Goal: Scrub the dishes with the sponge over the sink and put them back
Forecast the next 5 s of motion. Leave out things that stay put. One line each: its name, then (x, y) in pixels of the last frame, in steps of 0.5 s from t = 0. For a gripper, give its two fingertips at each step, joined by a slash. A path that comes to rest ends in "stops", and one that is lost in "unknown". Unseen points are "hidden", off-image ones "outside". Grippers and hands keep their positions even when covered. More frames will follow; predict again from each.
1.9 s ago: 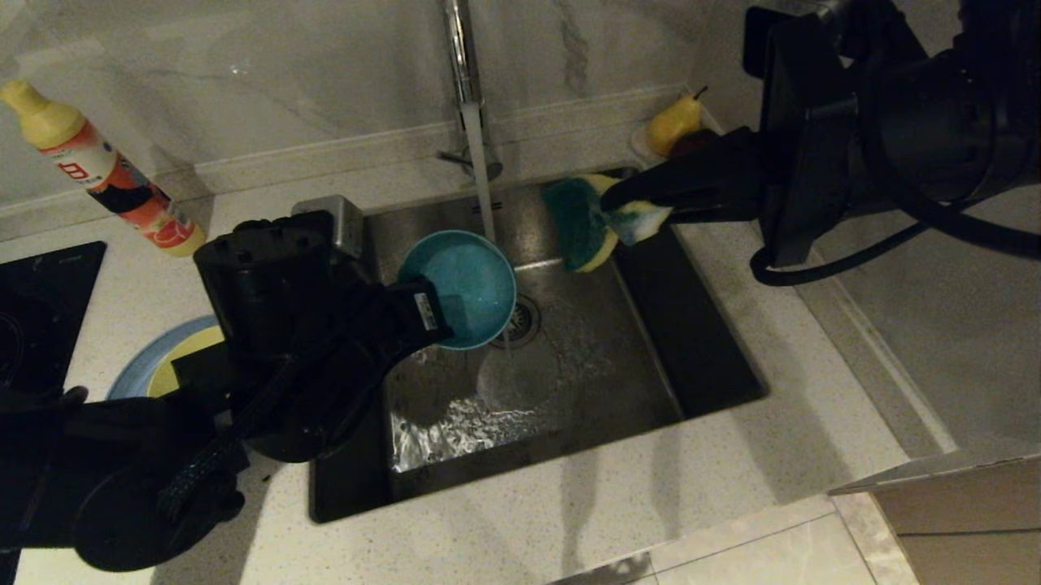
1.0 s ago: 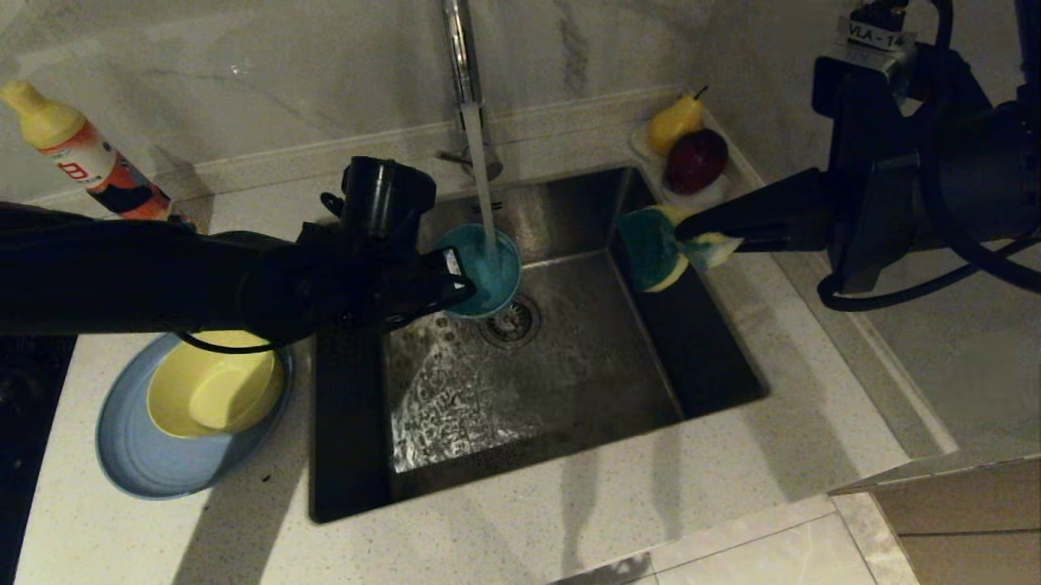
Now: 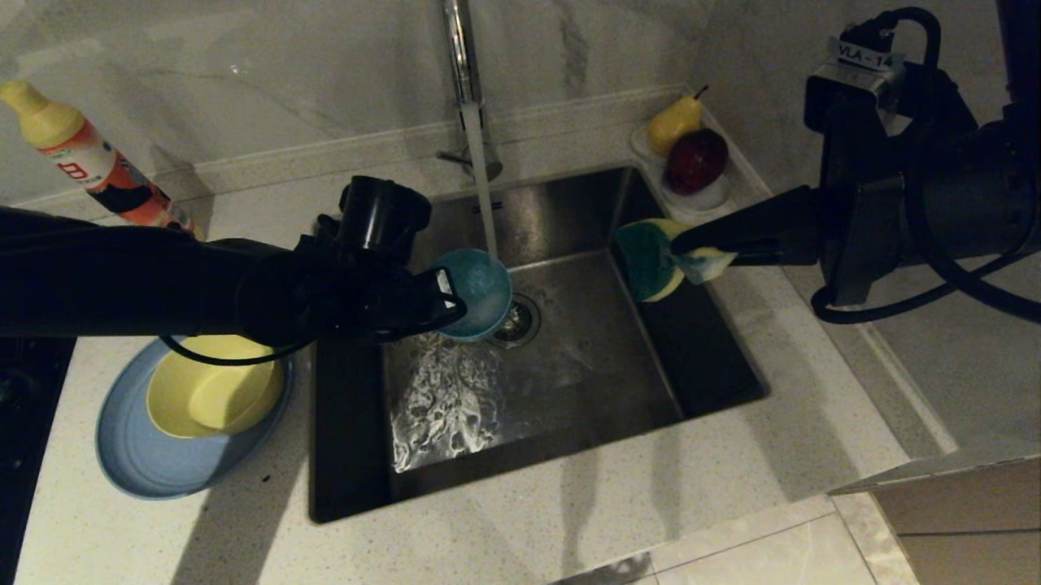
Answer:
teal bowl: (467, 294) (454, 281) (441, 268) (407, 214) (372, 156) (354, 128) (351, 130) (371, 221) (345, 253) (219, 250) (96, 245)
green and yellow sponge: (667, 258) (666, 263) (665, 268) (664, 273) (660, 280) (665, 274) (667, 271) (680, 275) (709, 283) (719, 294) (729, 305)
robot's left gripper: (429, 305)/(431, 305) (427, 319)/(429, 318) (401, 279)/(403, 278) (367, 225)/(370, 224) (330, 156)/(333, 155) (306, 124)/(309, 123) (304, 127)/(307, 126) (328, 213)/(331, 213) (302, 262)/(305, 261) (184, 288)/(187, 287) (45, 286)/(49, 284)
robot's right gripper: (668, 258)/(669, 260) (668, 264)/(669, 266) (667, 270)/(668, 272) (666, 274)/(667, 276) (661, 280)/(661, 282) (664, 274)/(665, 276) (668, 271)/(669, 273) (681, 275)/(682, 276) (711, 285)/(711, 287) (723, 296)/(724, 298) (733, 311)/(733, 312)

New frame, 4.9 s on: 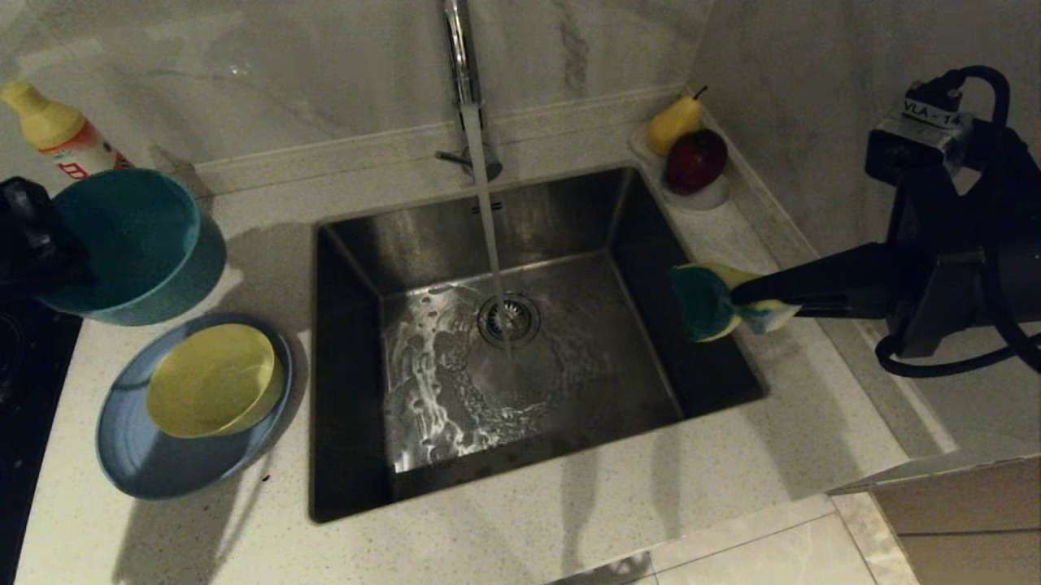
teal bowl: (127, 247) (26, 231) (8, 276) (5, 280) (2, 284) (0, 288) (1, 293) stops
green and yellow sponge: (727, 302) (729, 309) (727, 315) (726, 327) (725, 340) (725, 347) (728, 346) (730, 345) (732, 345) (732, 348) (726, 352)
robot's left gripper: (76, 284)/(80, 282) outside outside outside outside outside outside outside outside outside (11, 338)/(13, 337)
robot's right gripper: (730, 308)/(731, 309) (733, 315)/(733, 316) (731, 324)/(732, 325) (730, 344)/(730, 345) (730, 351)/(730, 352) (728, 362)/(729, 363) stops

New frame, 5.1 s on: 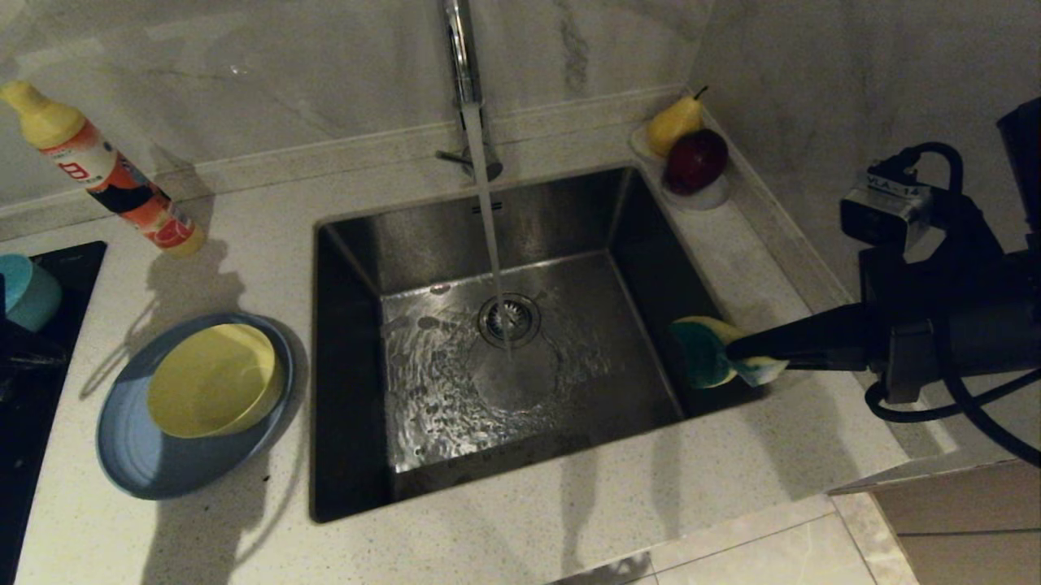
yellow bowl: (215, 382) (215, 382) (215, 382) (215, 382) (215, 382) (215, 382) (215, 382) (215, 382) (205, 371) (190, 348) (176, 302)
robot's left gripper: (32, 362)/(53, 354) (73, 405)/(147, 379) (102, 426)/(192, 391) (113, 432)/(208, 395) (126, 428)/(219, 389) (116, 418)/(212, 381) (117, 419)/(213, 380) (131, 409)/(195, 382) (164, 399)/(165, 398) (152, 387)/(153, 387) (104, 322)/(106, 321)

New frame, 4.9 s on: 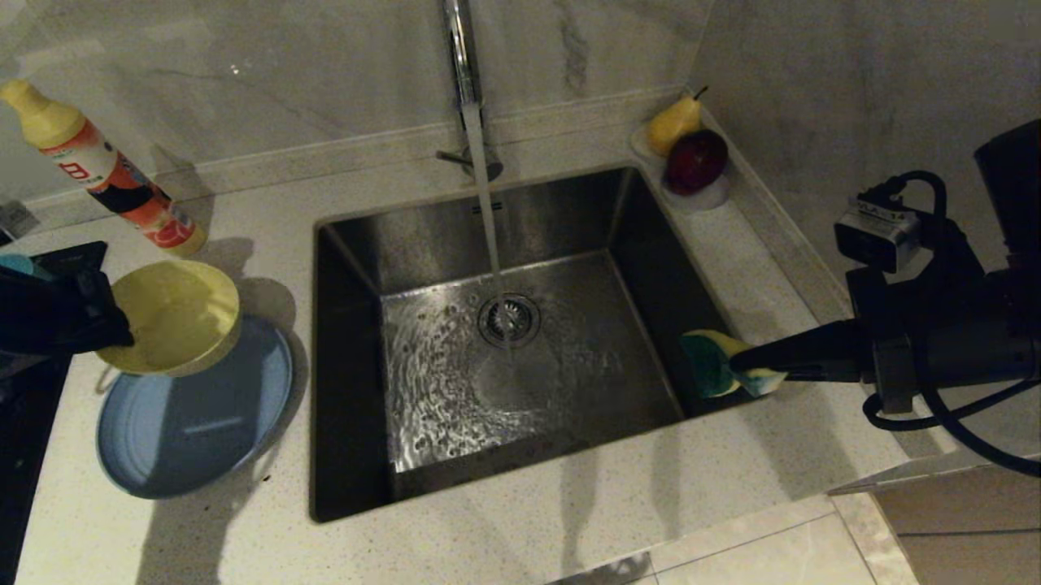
yellow bowl: (167, 318) (199, 258) (283, 224) (386, 258) (461, 286) (479, 296) (454, 283) (385, 217) (359, 167) (364, 162) (374, 167)
green and yellow sponge: (729, 364) (723, 364) (716, 366) (716, 376) stops
robot's left gripper: (122, 343)/(123, 342) (96, 267)/(97, 266) (242, 254)/(243, 253) (358, 278)/(359, 277) (426, 311)/(426, 311) (443, 319)/(444, 318) (419, 306)/(420, 305) (337, 243)/(338, 243) (306, 180)/(307, 179) (331, 170)/(332, 170) (328, 162)/(329, 162)
robot's right gripper: (730, 375)/(731, 377) (725, 375)/(726, 377) (718, 378)/(719, 379) (716, 388)/(717, 389) (716, 395)/(717, 396) (711, 392)/(712, 393) (713, 391)/(713, 392) (717, 392)/(718, 392) (729, 391)/(730, 392) (725, 391)/(726, 392) (717, 395)/(718, 396)

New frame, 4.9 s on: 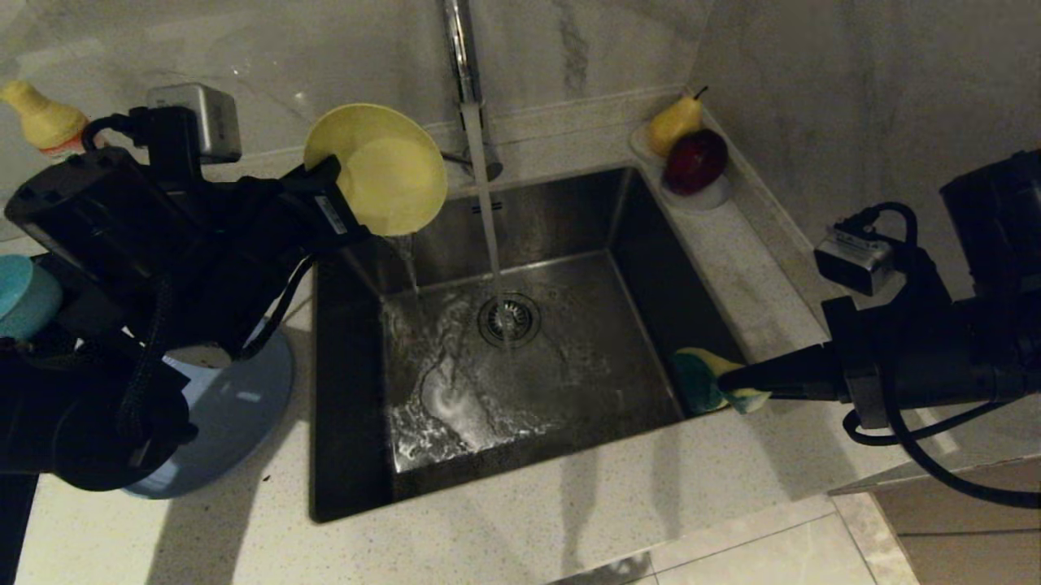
yellow bowl: (376, 169) (371, 171) (383, 221) (392, 289) (409, 329) (430, 356) (441, 379) (444, 405) (449, 424) stops
green and yellow sponge: (719, 380) (715, 381) (710, 376) (668, 385) (562, 424) (493, 454) (473, 448) (467, 415) (457, 393) (449, 399) (444, 416)
robot's left gripper: (327, 162)/(329, 162) (312, 143)/(313, 143) (344, 217)/(346, 217) (352, 282)/(353, 282) (368, 317)/(370, 317) (399, 350)/(400, 350) (400, 356)/(401, 356) (411, 374)/(412, 375) (408, 391)/(409, 391) stops
robot's right gripper: (718, 395)/(719, 396) (716, 400)/(716, 401) (714, 384)/(715, 385) (683, 405)/(684, 406) (549, 457)/(551, 458) (469, 484)/(471, 484) (459, 473)/(461, 474) (454, 427)/(456, 427) (445, 396)/(447, 397) (448, 396)/(450, 397) (420, 436)/(422, 436)

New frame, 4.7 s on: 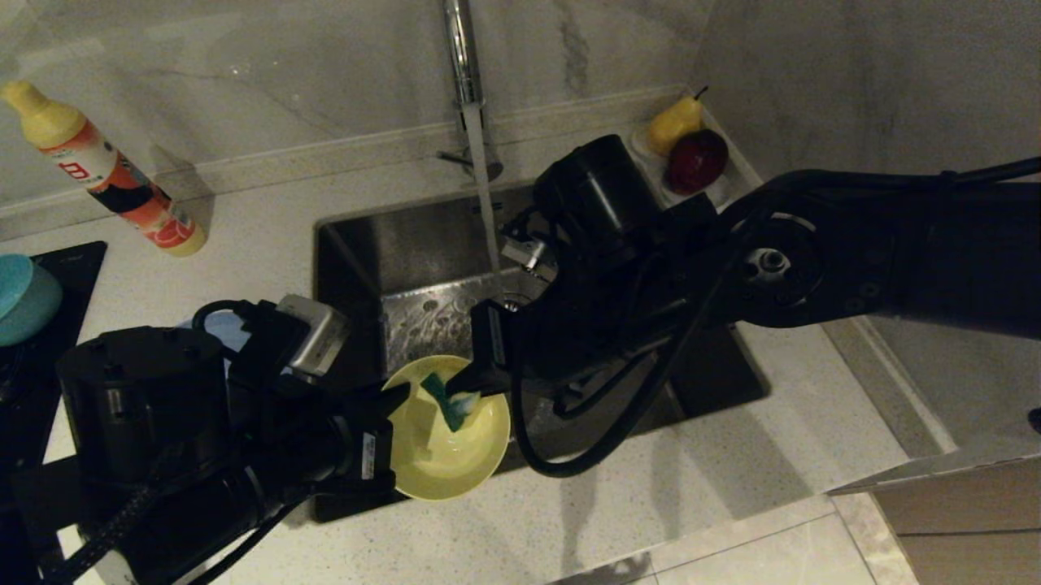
yellow bowl: (442, 427) (440, 417) (438, 406) (434, 413) (432, 416) (430, 404) (437, 397) (438, 405) (433, 415) (431, 401) (434, 388)
green and yellow sponge: (446, 403) (443, 427) (441, 452) (461, 411) (468, 390) (462, 406) (447, 423) (440, 414) (454, 384) (468, 395) (440, 435)
robot's left gripper: (401, 387)/(402, 388) (401, 383)/(402, 384) (394, 370)/(395, 371) (389, 377)/(391, 378) (388, 381)/(389, 382) (386, 369)/(388, 369) (393, 360)/(394, 360) (393, 366)/(395, 367) (389, 382)/(390, 383) (387, 369)/(388, 369) (388, 353)/(390, 353)
robot's right gripper: (435, 408)/(437, 408) (419, 459)/(421, 459) (430, 491)/(432, 492) (449, 424)/(451, 424) (458, 399)/(460, 399) (454, 427)/(456, 427) (433, 455)/(435, 455) (419, 448)/(421, 448) (443, 386)/(444, 386) (456, 419)/(458, 419) (430, 475)/(433, 475)

